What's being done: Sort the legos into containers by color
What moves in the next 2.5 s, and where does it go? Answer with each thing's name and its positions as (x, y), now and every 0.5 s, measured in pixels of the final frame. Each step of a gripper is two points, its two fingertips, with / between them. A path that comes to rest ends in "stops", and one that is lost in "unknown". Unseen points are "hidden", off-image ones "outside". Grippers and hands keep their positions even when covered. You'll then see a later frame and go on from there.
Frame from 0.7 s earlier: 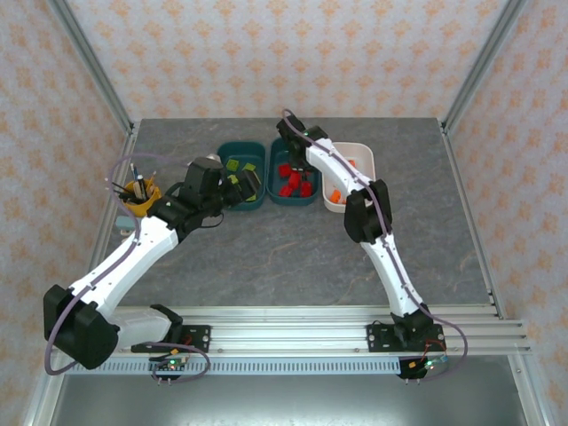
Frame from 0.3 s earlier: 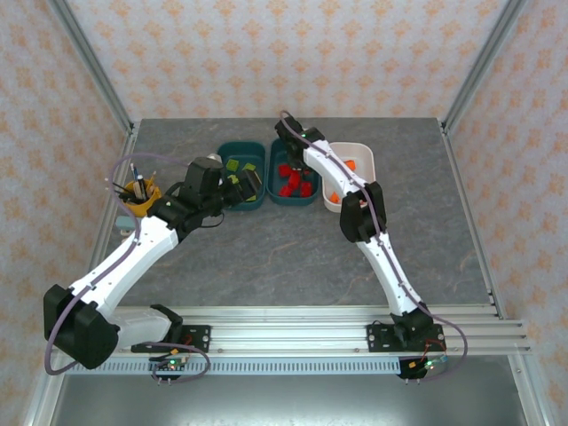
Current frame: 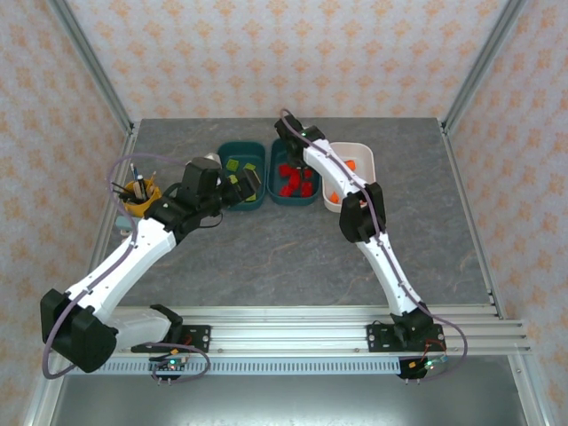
robot's left gripper: (227, 195)/(253, 180) (214, 205)/(242, 191) (175, 223)/(209, 213) (155, 221)/(189, 216) (170, 199)/(201, 197) (171, 201)/(201, 198)
robot's right gripper: (300, 163)/(312, 163) (315, 138)/(339, 142) (372, 206)/(407, 215) (395, 211)/(427, 221) (393, 200)/(422, 210) (392, 195)/(422, 206)

